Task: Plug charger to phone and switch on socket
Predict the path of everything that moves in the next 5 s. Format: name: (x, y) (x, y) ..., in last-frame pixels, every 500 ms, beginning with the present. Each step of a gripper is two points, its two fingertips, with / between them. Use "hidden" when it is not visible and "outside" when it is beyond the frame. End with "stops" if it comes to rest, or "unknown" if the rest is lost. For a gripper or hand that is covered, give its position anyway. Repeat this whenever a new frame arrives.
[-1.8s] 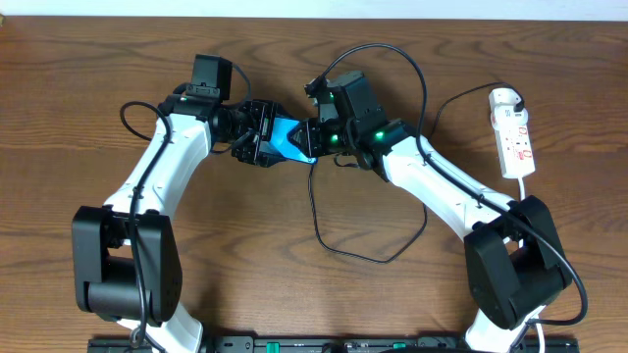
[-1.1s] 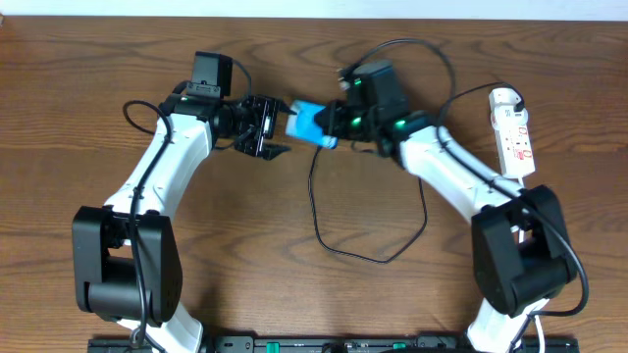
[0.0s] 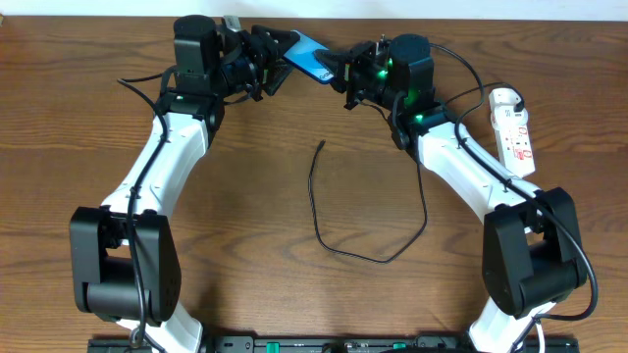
blue-screen smartphone: (308, 57) (299, 62) (297, 62) (295, 63) (292, 64) (286, 67) (247, 73) (214, 80) (201, 86) stops
robot's left gripper: (290, 58)/(295, 35) (291, 54)/(292, 38) (291, 59)/(292, 51) (290, 54)/(290, 46) (288, 50)/(288, 48) (285, 48)/(285, 47) (237, 55)/(237, 54) (198, 60)/(198, 59) (200, 69)/(200, 68) stops
robot's right gripper: (315, 56)/(315, 56) (305, 60)/(305, 60) (304, 60)/(304, 60) (299, 62)/(299, 62) (297, 64)/(297, 64) (297, 56)/(298, 75) (334, 91)/(349, 106) (313, 121)/(327, 127) (316, 144)/(326, 149) (311, 151)/(320, 155) (309, 148)/(309, 148)

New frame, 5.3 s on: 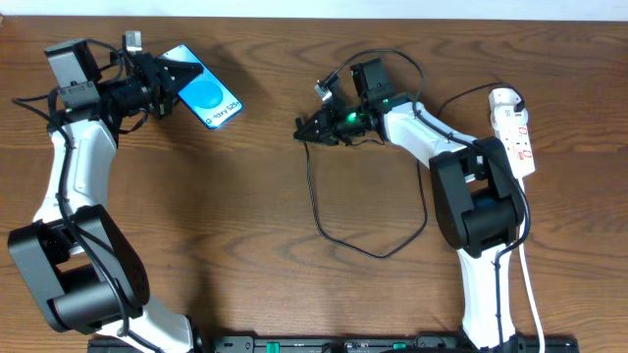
blue-screen smartphone: (201, 86) (201, 73) (199, 61) (206, 65) (209, 66) (215, 66) stops
black charging cable: (419, 178) (409, 170) (401, 172) (398, 172) stops
robot's left gripper: (199, 69)/(200, 68) (207, 52)/(207, 51) (200, 40)/(200, 39) (210, 45)/(210, 44) (214, 45)/(214, 44) (221, 45)/(221, 44) stops
robot's right gripper: (296, 135)/(296, 135) (280, 121)/(280, 121) (250, 142)/(250, 142) (249, 141)/(249, 141) (248, 140)/(248, 140) (248, 140)/(248, 140) (245, 131)/(245, 131) (249, 130)/(249, 130) stops

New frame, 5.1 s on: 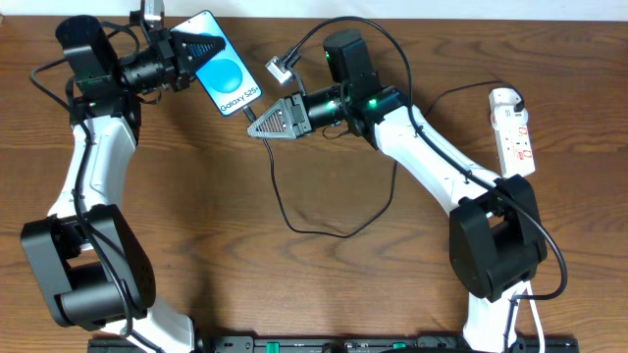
robot's right gripper: (252, 133)/(252, 133) (253, 136)/(253, 136) (252, 136)/(252, 136) (253, 136)/(253, 136) (256, 134)/(256, 134) (266, 124)/(266, 124) (260, 134)/(260, 134) stops

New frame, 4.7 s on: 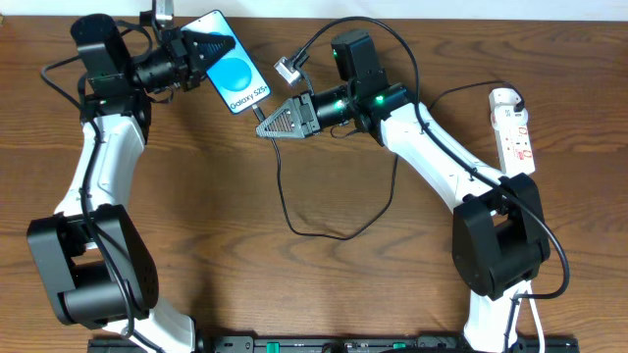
blue-screen smartphone: (226, 62) (227, 62) (228, 62) (230, 80) (260, 127) (274, 153) (272, 159) stops
black charging cable: (395, 168) (395, 168) (395, 168) (395, 172) (407, 189) (414, 198) stops
robot's left gripper: (232, 41)/(232, 41) (232, 41)/(232, 40) (234, 41)/(234, 40) (236, 56)/(236, 55) (277, 119)/(278, 118) (271, 140)/(272, 140) (275, 151)/(276, 151) (269, 155)/(283, 146) (255, 151)/(277, 140) (211, 143)/(243, 128) (177, 115)/(214, 97)
robot's right gripper: (260, 132)/(260, 132) (259, 130)/(259, 130) (258, 129)/(258, 129) (300, 108)/(306, 112) (346, 108)/(364, 112) (350, 102)/(373, 101) (346, 108)/(369, 105) (346, 108)/(369, 106) (347, 113)/(370, 110) (354, 112)/(366, 111) (479, 85)/(479, 85)

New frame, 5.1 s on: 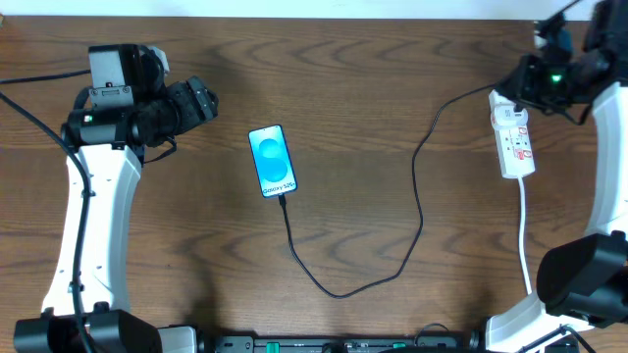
robot's right gripper: (498, 86)/(498, 86) (512, 91)/(512, 91) (541, 112)/(541, 112) (544, 119)/(544, 119) (535, 127)/(535, 127) (529, 125)/(529, 125) (527, 124)/(527, 124) (524, 126)/(524, 126) (523, 125)/(523, 125) (518, 127)/(519, 128) (535, 115)/(542, 121)

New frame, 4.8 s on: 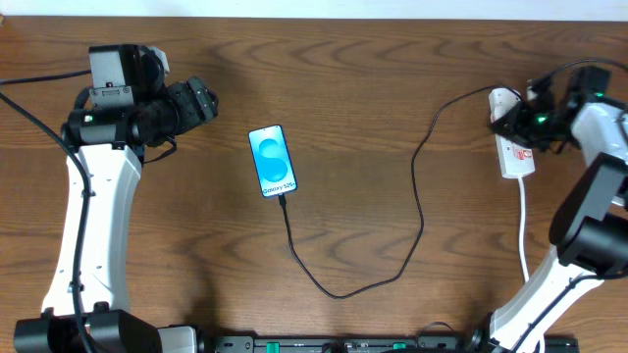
robot's left gripper: (177, 116)/(214, 97) (177, 115)/(214, 97) (177, 116)/(214, 97) (177, 116)/(214, 97) (177, 116)/(214, 97) (177, 115)/(214, 97) (177, 116)/(214, 97) (177, 116)/(214, 97) (177, 116)/(214, 97) (162, 112)/(203, 98) (163, 164)/(208, 163)
robot's right gripper: (497, 124)/(502, 127) (546, 101)/(560, 109) (450, 99)/(478, 95) (432, 112)/(478, 101) (438, 119)/(487, 93) (456, 165)/(518, 147) (446, 205)/(501, 193) stops

